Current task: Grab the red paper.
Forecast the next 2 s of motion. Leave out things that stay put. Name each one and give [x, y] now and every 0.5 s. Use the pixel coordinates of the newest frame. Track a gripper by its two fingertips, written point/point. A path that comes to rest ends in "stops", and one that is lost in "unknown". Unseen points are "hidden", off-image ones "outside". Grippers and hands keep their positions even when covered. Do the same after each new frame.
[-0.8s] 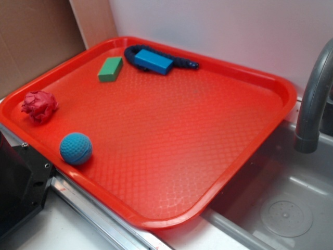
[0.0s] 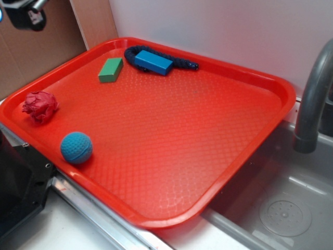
crumpled red paper: [40, 107] [40, 107] [40, 107] [46, 105] [48, 85]
robot's right gripper: outside/[30, 29] [8, 60]/[43, 61] [26, 100]/[58, 103] [42, 110]/[66, 117] [51, 90]/[73, 98]

